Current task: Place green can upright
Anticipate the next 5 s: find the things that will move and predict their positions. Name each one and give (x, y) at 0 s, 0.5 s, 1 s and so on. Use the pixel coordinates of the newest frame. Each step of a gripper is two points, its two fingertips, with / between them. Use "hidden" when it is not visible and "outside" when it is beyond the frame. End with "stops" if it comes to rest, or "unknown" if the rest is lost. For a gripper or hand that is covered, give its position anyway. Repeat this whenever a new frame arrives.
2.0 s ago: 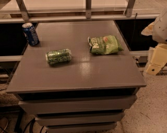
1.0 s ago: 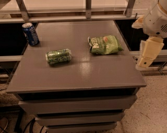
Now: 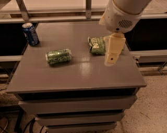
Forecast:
robot gripper: (109, 65)/(100, 23) (92, 66)/(85, 24) (75, 69)/(72, 26) (72, 66)/(70, 25) (69, 63)/(67, 24) (62, 61)/(60, 25) (55, 59)/(54, 25) (48, 61)/(48, 28) (42, 65)/(42, 33) (41, 68)/(41, 37) (43, 70)/(43, 40)

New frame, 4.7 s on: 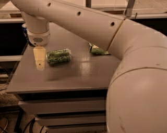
green can: (58, 57) (58, 57) (58, 57) (59, 56) (59, 55) (60, 54) (61, 50) (61, 44) (62, 38) (63, 34) (63, 34)
robot gripper: (40, 69)/(41, 38) (44, 71)/(44, 41) (47, 72)/(48, 44) (50, 72)/(50, 46) (51, 68)/(51, 47) (52, 65)/(52, 48) (52, 60)/(52, 45) (52, 54)/(52, 39) (52, 47)/(53, 33) (52, 43)/(53, 29) (50, 41)/(53, 27)

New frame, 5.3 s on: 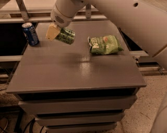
green can: (63, 35) (64, 38) (65, 42) (68, 45) (69, 47) (69, 47) (70, 47) (71, 48) (72, 49) (73, 49) (73, 46)
robot gripper: (49, 39)/(52, 27) (49, 41)/(53, 29) (50, 44)/(54, 31) (52, 45)/(56, 33) (53, 47)/(57, 34) (53, 45)/(58, 33) (53, 43)/(60, 32) (55, 43)/(63, 33) (57, 43)/(66, 34) (59, 42)/(70, 34) (61, 38)/(73, 33)

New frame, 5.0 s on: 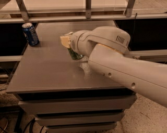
green can: (73, 46) (73, 44) (72, 43) (71, 41) (69, 41) (66, 43) (63, 44) (61, 45) (60, 46) (57, 47) (54, 50)
robot gripper: (61, 38)/(73, 33) (60, 36)/(74, 31) (59, 35)/(74, 31) (58, 34)/(74, 29) (56, 34)/(73, 30) (53, 36)/(70, 31) (51, 37)/(67, 33) (49, 38)/(65, 34) (48, 39)/(63, 35) (45, 41)/(61, 36) (43, 44)/(58, 39)

